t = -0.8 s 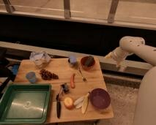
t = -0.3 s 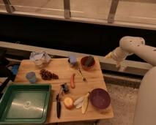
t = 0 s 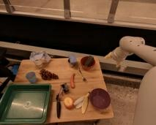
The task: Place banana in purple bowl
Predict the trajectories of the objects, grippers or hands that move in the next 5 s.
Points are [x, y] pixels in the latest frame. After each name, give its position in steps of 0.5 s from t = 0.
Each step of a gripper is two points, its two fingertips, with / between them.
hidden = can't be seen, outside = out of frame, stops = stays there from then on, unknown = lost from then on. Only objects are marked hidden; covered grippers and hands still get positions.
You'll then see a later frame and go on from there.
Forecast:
robot's right gripper: [106, 59]/[119, 66] [106, 59]/[119, 66] [106, 59]/[119, 66] [106, 58]/[119, 65] [98, 62]/[112, 67] [90, 72]/[104, 74] [90, 71]/[104, 74] [85, 74]/[99, 75] [81, 80]/[95, 81] [81, 84]/[94, 85] [81, 84]/[94, 86]

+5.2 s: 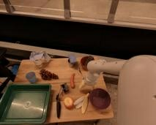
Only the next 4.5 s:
peeled banana: [82, 103] [82, 103] [82, 103] [84, 103] [88, 95] [93, 86] [97, 89] [100, 98] [102, 105] [100, 103]
purple bowl: [100, 99] [102, 102] stops
robot's right gripper: [81, 87]/[94, 88] [82, 91]/[95, 93] [82, 93]/[93, 94] [87, 92]/[89, 92] [90, 84]/[91, 85] [95, 73]/[96, 74] [108, 76]/[109, 76] [114, 89]/[115, 90] [105, 94]/[110, 96] [96, 90]/[110, 95]

